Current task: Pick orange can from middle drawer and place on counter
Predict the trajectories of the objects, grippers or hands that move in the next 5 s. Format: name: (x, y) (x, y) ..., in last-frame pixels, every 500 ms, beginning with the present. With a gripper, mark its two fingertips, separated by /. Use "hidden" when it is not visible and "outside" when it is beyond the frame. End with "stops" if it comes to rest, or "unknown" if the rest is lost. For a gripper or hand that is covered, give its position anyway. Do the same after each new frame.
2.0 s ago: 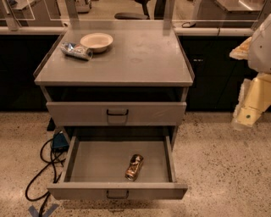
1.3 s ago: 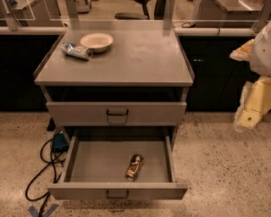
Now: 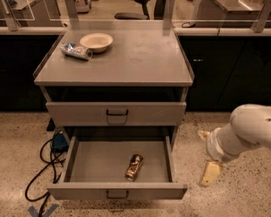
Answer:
robot gripper with yellow fingers: (199, 133)/(204, 185) (191, 137)/(194, 186) (177, 143)/(181, 190) (159, 148)/(165, 195) (141, 154)/(149, 200) (141, 152)/(147, 196) (141, 150)/(144, 192) (142, 144)/(143, 185) (140, 142)/(141, 183) (139, 139)/(140, 179) (138, 141)/(139, 181)

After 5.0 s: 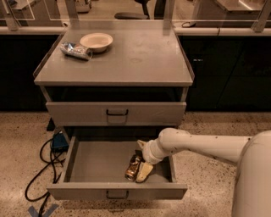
robot gripper with yellow fingers: (138, 141)/(139, 181) (138, 149)/(139, 188) (137, 146)/(138, 186) (136, 142)/(137, 182) (135, 139)/(136, 179) (135, 139)/(135, 179) (135, 146)/(134, 185) (134, 148)/(133, 186) (133, 147)/(132, 186) (130, 147)/(131, 186) (127, 152)/(129, 182)

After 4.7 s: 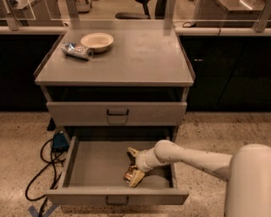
orange can: (133, 172) (132, 167) (131, 165) (131, 164) (135, 164) (141, 163) (141, 163) (149, 156) (164, 143) (166, 141) (172, 130)
robot gripper with yellow fingers: (129, 149)/(131, 186) (127, 154)/(128, 181) (126, 156)/(126, 177) (127, 157)/(127, 176) (131, 157)/(129, 176) (138, 155)/(135, 174) (137, 156)/(134, 174) (145, 148)/(141, 167) (161, 135)/(156, 152) (163, 133)/(157, 150) (169, 122)/(163, 139)

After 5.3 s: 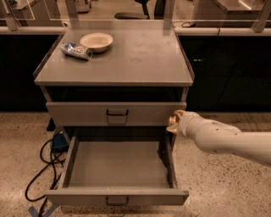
orange can: (177, 120) (183, 117) (185, 116) (201, 100) (224, 78) (219, 51) (186, 25) (164, 28) (155, 34) (150, 40) (152, 46)
robot gripper with yellow fingers: (175, 112)/(167, 129) (183, 109)/(174, 126) (186, 108)/(176, 125) (203, 91)/(191, 109) (230, 67)/(212, 87) (223, 37)/(206, 60) (187, 13)/(176, 38) (159, 17)/(153, 41) (150, 24)/(145, 45) (145, 31)/(142, 51) (147, 37)/(145, 57)

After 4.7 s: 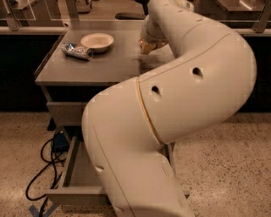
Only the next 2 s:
orange can: (151, 44) (153, 48) (154, 50) stops
robot gripper with yellow fingers: (146, 34)/(143, 53) (147, 38)/(146, 58) (147, 39)/(147, 60) stops

